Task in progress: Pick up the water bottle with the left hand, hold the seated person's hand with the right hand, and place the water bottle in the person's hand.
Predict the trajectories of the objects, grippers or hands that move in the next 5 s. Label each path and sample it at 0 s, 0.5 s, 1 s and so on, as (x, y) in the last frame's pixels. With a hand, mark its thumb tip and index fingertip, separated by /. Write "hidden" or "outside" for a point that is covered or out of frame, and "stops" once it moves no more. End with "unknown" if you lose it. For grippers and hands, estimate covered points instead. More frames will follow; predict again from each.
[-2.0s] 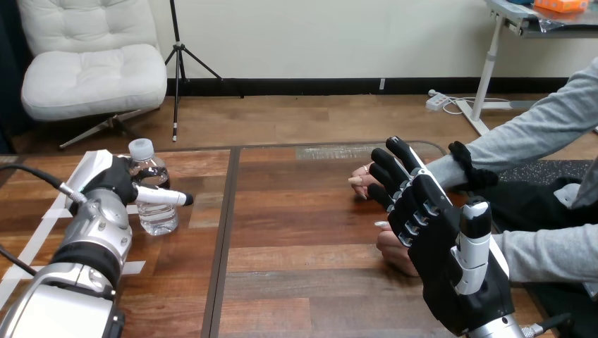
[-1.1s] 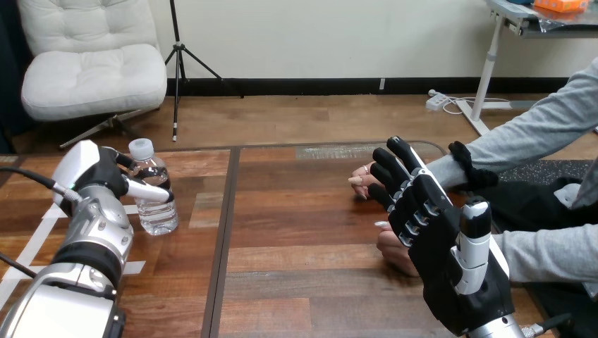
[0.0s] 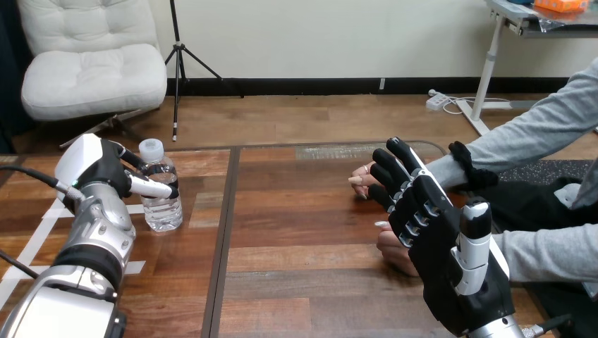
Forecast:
clear plastic water bottle: (159, 187) (162, 187) (164, 186) (166, 184) (170, 179) (174, 176) (178, 175) (181, 173) (183, 169) (184, 169) (187, 178)
left robot hand: (177, 192)/(149, 168) (179, 192)/(151, 169) (181, 192)/(154, 169) (183, 191)/(157, 169) (186, 187)/(161, 165) (190, 183)/(164, 164) (194, 181)/(167, 164) (197, 178)/(170, 161) (199, 172)/(173, 153) (200, 174)/(174, 153) (204, 183)/(177, 160)
right robot hand: (477, 203)/(392, 141) (477, 203)/(392, 142) (477, 204)/(392, 142) (477, 204)/(392, 142) (477, 204)/(392, 142) (477, 204)/(392, 142) (476, 204)/(392, 142) (474, 204)/(391, 143) (463, 206)/(386, 146) (445, 211)/(382, 148) (416, 216)/(373, 152)

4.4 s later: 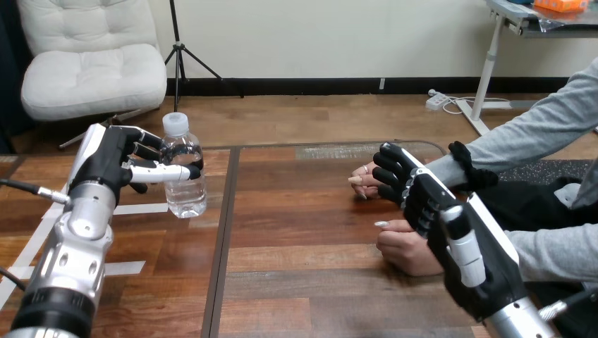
left robot hand: (199, 172)/(173, 151) (204, 183)/(177, 160) (204, 182)/(177, 160) (205, 181)/(178, 157) (206, 179)/(179, 155) stops
right robot hand: (451, 210)/(384, 147) (420, 216)/(373, 153) (400, 217)/(376, 149) (391, 228)/(375, 157) (384, 242)/(373, 167) (378, 256)/(371, 177) (384, 259)/(380, 184) (394, 260)/(393, 191) (402, 266)/(403, 199) (409, 268)/(409, 200) (412, 272)/(413, 203)
person's left hand: (377, 224)/(378, 245) (377, 224)/(378, 245) (377, 224)/(378, 245) (376, 226)/(378, 246) (375, 227)/(377, 247) (373, 229)/(376, 248) (371, 231)/(373, 249) (366, 233)/(369, 251) stops

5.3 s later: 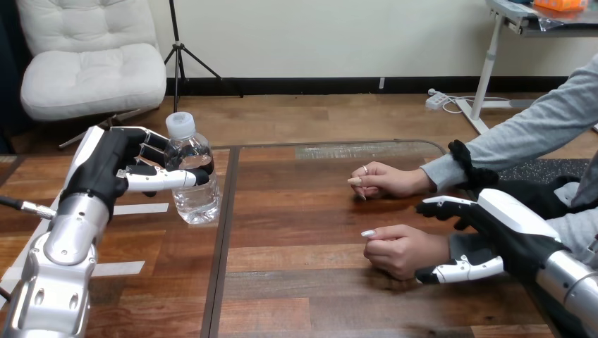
right robot hand: (416, 275)/(418, 207) (425, 279)/(424, 211) (429, 285)/(425, 215) (434, 290)/(427, 217) (440, 295)/(428, 221) (441, 297)/(429, 224) (441, 296)/(429, 225) (446, 291)/(434, 223) (454, 286)/(444, 221) (456, 284)/(447, 224) (456, 284)/(449, 228)

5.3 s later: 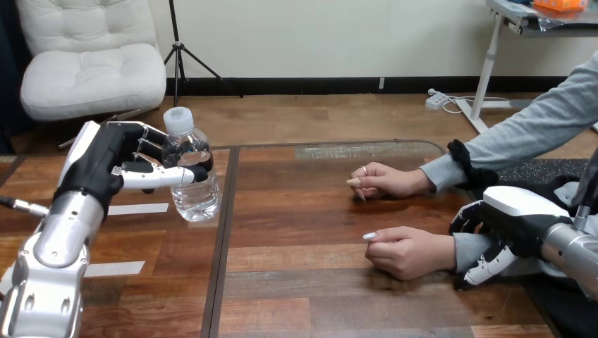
right robot hand: (456, 284)/(450, 231) (452, 282)/(450, 229) (449, 280)/(449, 228) (452, 282)/(448, 228) (454, 284)/(446, 228) (454, 285)/(443, 228) (448, 283)/(440, 226) (445, 281)/(441, 225) (443, 279)/(439, 223) stops
person's left hand: (365, 236)/(367, 252) (362, 237)/(365, 253) (359, 238)/(364, 254) (359, 239)/(363, 254) (358, 238)/(362, 253) (357, 237)/(361, 253) (355, 239)/(360, 254) (352, 238)/(358, 253) (349, 228)/(353, 244) (346, 219)/(349, 235) (346, 222)/(344, 236)

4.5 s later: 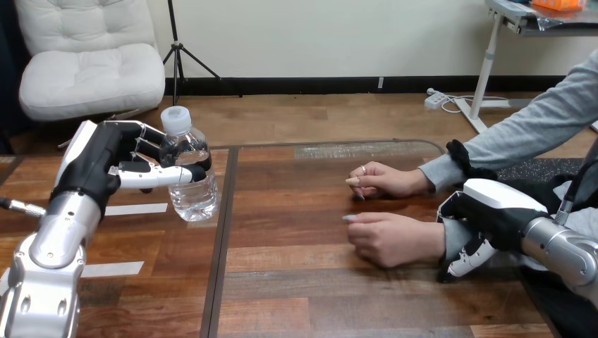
right robot hand: (441, 276)/(438, 222) (441, 276)/(439, 222) (440, 275)/(439, 223) (440, 277)/(439, 225) (440, 277)/(438, 225) (440, 277)/(438, 226) (439, 275)/(438, 224) (436, 269)/(435, 218) (432, 262)/(432, 210) (427, 255)/(428, 200) (423, 249)/(424, 194)
person's left hand: (346, 218)/(349, 235) (346, 221)/(344, 236) (346, 225)/(339, 238) (347, 233)/(338, 243) (346, 233)/(342, 241) (346, 234)/(343, 241) (345, 236)/(343, 242) (341, 228)/(334, 242) (339, 208)/(325, 238) (334, 198)/(319, 231) (329, 198)/(312, 224)

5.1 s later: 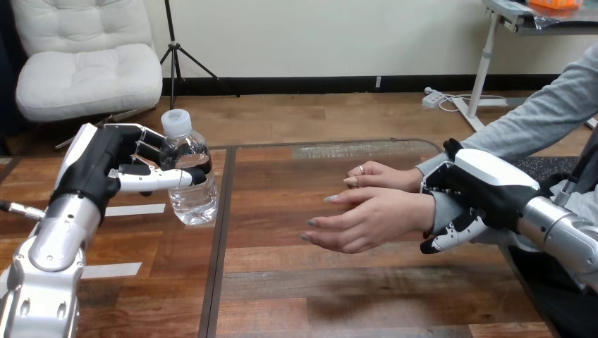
clear plastic water bottle: (189, 169) (189, 169) (190, 169) (190, 169) (191, 170) (194, 170) (207, 172) (224, 175) (240, 179) (254, 185) (262, 188)
left robot hand: (206, 176)/(176, 148) (206, 176)/(176, 148) (206, 176)/(176, 148) (207, 176)/(176, 148) (208, 176)/(177, 148) (211, 177)/(180, 149) (223, 178)/(194, 149) (239, 183)/(211, 153) (255, 188)/(228, 157) (269, 193)/(243, 162) (277, 196)/(253, 166)
right robot hand: (421, 247)/(423, 192) (420, 247)/(421, 191) (420, 247)/(420, 191) (416, 246)/(417, 190) (412, 244)/(413, 189) (408, 243)/(410, 188) (406, 241)/(408, 187) (403, 240)/(405, 186) stops
person's left hand: (327, 199)/(310, 222) (324, 203)/(306, 220) (323, 203)/(304, 221) (320, 202)/(299, 223) (316, 201)/(295, 224) (312, 199)/(292, 225) (309, 190)/(294, 227) (307, 184)/(295, 226) stops

